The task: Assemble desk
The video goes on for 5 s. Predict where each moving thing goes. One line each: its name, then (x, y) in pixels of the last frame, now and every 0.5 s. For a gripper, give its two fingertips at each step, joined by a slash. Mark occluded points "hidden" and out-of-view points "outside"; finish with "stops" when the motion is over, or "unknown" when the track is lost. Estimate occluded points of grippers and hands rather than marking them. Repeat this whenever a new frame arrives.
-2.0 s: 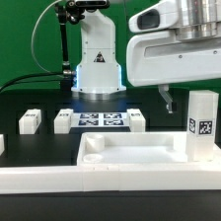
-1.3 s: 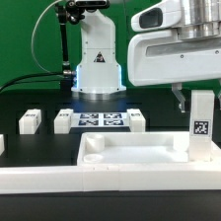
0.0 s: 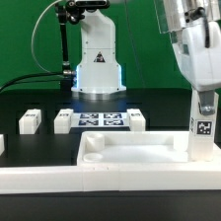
gripper: (203, 109)/(207, 113) (206, 108)/(207, 115) (209, 88)/(215, 93) (210, 83)/(217, 86) (208, 81)/(218, 84) (200, 74)/outside (192, 86)/outside (178, 97)/(216, 94) (157, 107)/(192, 103) (145, 109)/(179, 106) (131, 110)/(163, 109)

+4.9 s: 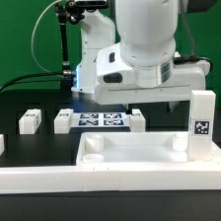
white desk leg: (136, 120) (136, 120) (136, 120) (136, 120) (136, 120) (136, 117) (128, 97) (122, 86) (114, 83) (99, 81) (88, 87)
gripper: (133, 112)/(165, 110) (129, 114)/(161, 113) (122, 122)/(152, 121) (122, 123)/(152, 123) (130, 124)/(143, 124) (130, 123)/(143, 123) (118, 88)/(133, 87) (117, 90)/(132, 89) (97, 64)/(115, 62) (91, 65)/(110, 63) (72, 62)/(92, 59)

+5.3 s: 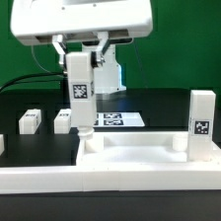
white desk leg: (82, 94) (85, 102) (89, 110) (90, 117) (91, 120) stops
gripper: (65, 64)/(86, 63) (80, 79)/(100, 78) (82, 90)/(103, 90) (78, 90)/(98, 89) (80, 96)/(100, 96) (84, 96)/(104, 96) (77, 95)/(110, 96) (72, 95)/(116, 96) (78, 96)/(123, 95) (81, 106)/(125, 102) (78, 106)/(115, 102)

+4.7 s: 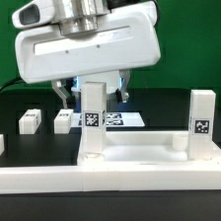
gripper: (75, 108)/(118, 103) (83, 106)/(110, 103) (84, 105)/(99, 105) (94, 106)/(96, 108) (87, 104)/(105, 106) (79, 105)/(110, 103) (78, 105)/(115, 102) (85, 103)/(102, 103) (95, 105)/(100, 108) (95, 106)/(95, 109) (94, 101)/(114, 105)

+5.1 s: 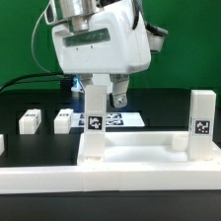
white desk leg: (95, 123) (95, 123) (90, 123) (90, 124) (92, 124) stops
gripper: (93, 102)/(116, 105) (78, 108)/(117, 106) (86, 108)/(104, 109) (92, 108)/(102, 111) (105, 108)/(102, 113) (96, 106)/(113, 111) (87, 108)/(119, 109) (75, 108)/(114, 106) (86, 107)/(99, 108) (91, 106)/(90, 110) (87, 106)/(98, 110)

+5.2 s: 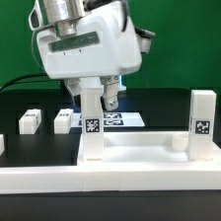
gripper: (82, 106)/(106, 109) (75, 109)/(114, 108) (78, 110)/(114, 108) (83, 109)/(98, 110) (88, 109)/(88, 112) (85, 112)/(102, 115) (80, 112)/(110, 112) (73, 113)/(108, 111) (82, 112)/(97, 112) (94, 110)/(94, 114) (97, 110)/(95, 115)

